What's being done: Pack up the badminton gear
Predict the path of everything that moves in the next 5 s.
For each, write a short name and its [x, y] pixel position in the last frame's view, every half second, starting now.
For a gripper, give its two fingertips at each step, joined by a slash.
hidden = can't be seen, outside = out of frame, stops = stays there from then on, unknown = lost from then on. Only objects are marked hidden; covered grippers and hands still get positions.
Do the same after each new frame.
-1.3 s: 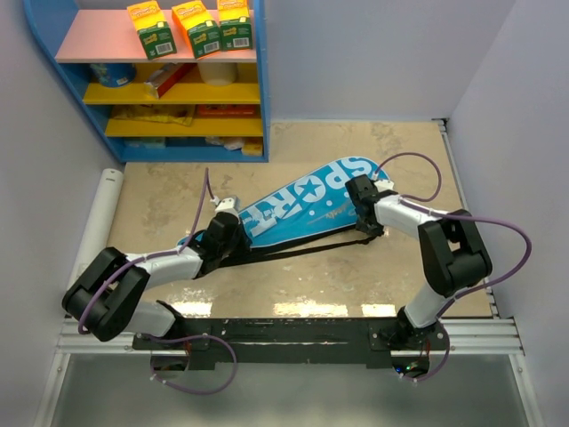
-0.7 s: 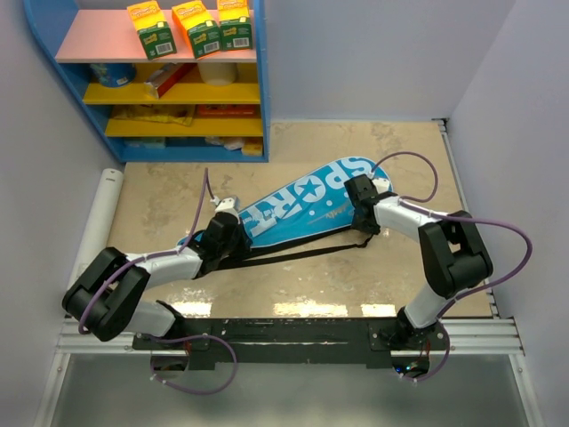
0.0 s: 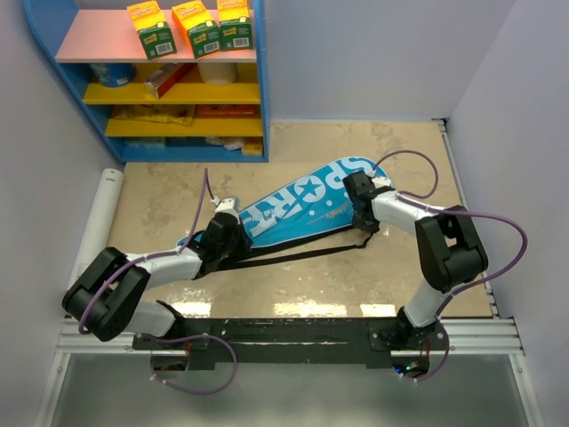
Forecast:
blue badminton racket bag: [303, 210] [303, 210] [303, 209] [303, 209] [305, 210] [302, 206] [302, 206] [307, 203] [317, 199] [324, 197] [343, 204]
robot's left gripper: [251, 241]/[251, 241] [252, 241]/[252, 241] [253, 242]/[253, 242] [253, 242]/[253, 242] [255, 242]/[255, 242] [258, 240]/[259, 240] [257, 241]/[260, 241] [224, 232]/[237, 230] [210, 258]/[225, 255] [223, 256]/[228, 255] [233, 249]/[235, 248]
robot's right gripper: [364, 228]/[371, 230] [367, 227]/[374, 229] [373, 225]/[373, 225] [371, 225]/[371, 225] [344, 231]/[344, 231] [289, 244]/[289, 244] [274, 253]/[274, 253] [285, 248]/[285, 248] [309, 243]/[309, 243] [309, 243]/[309, 243] [297, 259]/[297, 259]

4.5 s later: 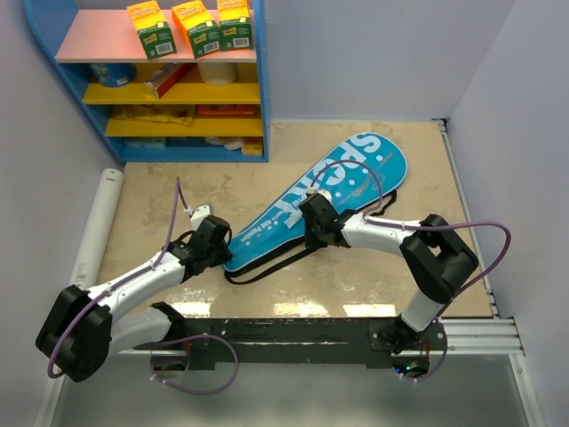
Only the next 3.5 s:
blue badminton racket bag: [324, 197] [343, 204] [349, 209] [349, 213] [348, 212] [345, 212] stops
robot's left gripper: [223, 256]/[228, 255] [233, 249]/[235, 248] [238, 251]/[240, 250] [235, 254]/[237, 254] [236, 255]/[238, 254] [234, 260]/[237, 259] [228, 229]/[254, 226] [220, 195]/[250, 193]
robot's right gripper: [309, 243]/[309, 243] [297, 259]/[297, 259] [262, 272]/[262, 272] [239, 282]/[239, 282] [237, 280]/[240, 279] [252, 253]/[278, 248] [297, 238]/[332, 235] [327, 222]/[364, 222]

